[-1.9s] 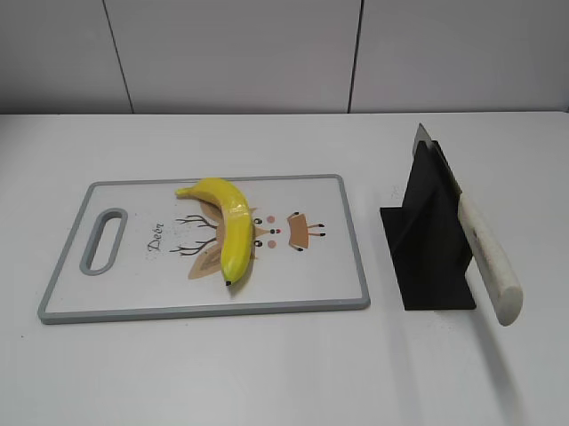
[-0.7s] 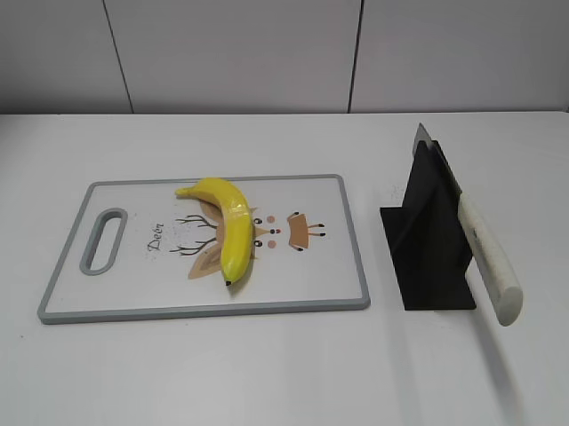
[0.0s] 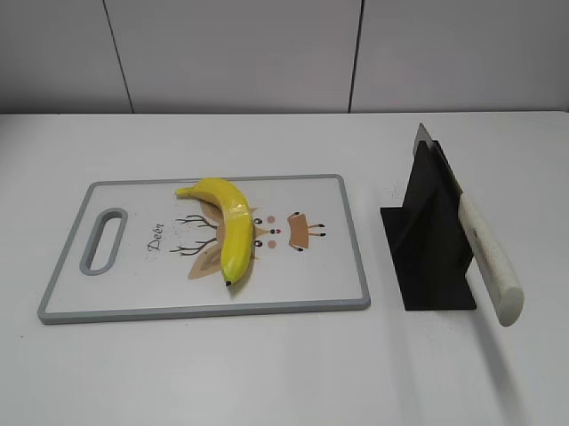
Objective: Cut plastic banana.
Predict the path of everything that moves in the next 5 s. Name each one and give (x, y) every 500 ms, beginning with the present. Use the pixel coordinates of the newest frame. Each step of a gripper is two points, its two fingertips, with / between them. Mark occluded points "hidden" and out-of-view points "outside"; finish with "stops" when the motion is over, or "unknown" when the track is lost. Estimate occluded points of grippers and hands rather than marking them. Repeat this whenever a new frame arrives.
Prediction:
knife with white handle: (464, 213) (464, 213) (464, 213) (464, 213) (473, 211) (499, 186) (488, 138) (423, 105) (357, 73) (327, 88) (297, 104)
robot's left gripper: outside outside outside outside outside outside outside outside outside (90, 79)/(100, 129) (155, 101)/(158, 143)
robot's right gripper: outside (514, 227)/outside (451, 267)/(511, 263) (440, 296)/(487, 292) (463, 293)/(482, 292) (499, 250)/(521, 249) (536, 152)/(559, 153) (510, 108)/(530, 104) (382, 100)/(393, 91) (326, 131)/(326, 118) (304, 119)/(304, 108)

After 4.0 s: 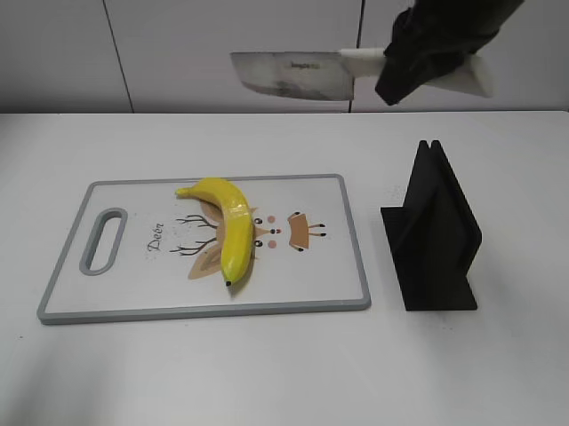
knife with white handle: (357, 73) (327, 88) (297, 104) (266, 119) (269, 154) (276, 168) (284, 182) (308, 162) (332, 141) (347, 100) (387, 73)
robot's left gripper: outside (90, 79)/(100, 129) (155, 101)/(158, 143) (172, 137)/(172, 142) (177, 167)/(177, 167) (196, 215)/(196, 216) (197, 193)/(197, 193) (178, 126)/(178, 127) (157, 76)/(178, 117) outside/(50, 131) outside
robot's right gripper: (382, 100)/(393, 91) (326, 131)/(326, 118) (304, 119)/(304, 108) (306, 131)/(306, 120) (317, 162)/(317, 152) (330, 234)/(330, 226) (339, 210)/(339, 200) (344, 148)/(344, 137) (367, 149)/(368, 139) (366, 109)/(376, 103) (376, 82)/(390, 82)

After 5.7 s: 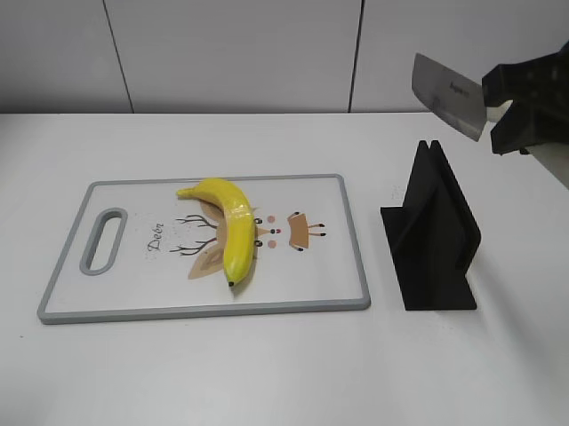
knife with white handle: (493, 118) (493, 125) (491, 131) (477, 148) (478, 138) (483, 136) (484, 144) (489, 133) (482, 147) (479, 162) (477, 176)
robot's right gripper: (497, 146)/(517, 147) (500, 149)/(520, 149) (495, 154)/(515, 154) (476, 176)/(494, 176) (481, 138)/(500, 139) (482, 181)/(501, 181) (488, 172)/(507, 172) (483, 162)/(502, 162) (488, 167)/(507, 167) (481, 169)/(500, 169) (471, 190)/(489, 190)

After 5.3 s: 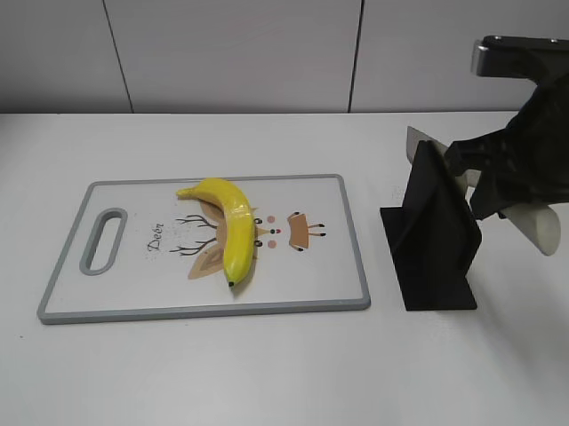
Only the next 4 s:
knife with white handle: (476, 185) (471, 198) (467, 210) (465, 217) stops
robot's right gripper: (475, 217)/(494, 217) (443, 231)/(494, 231) (452, 232)/(518, 226) (560, 237)/outside outside outside stops

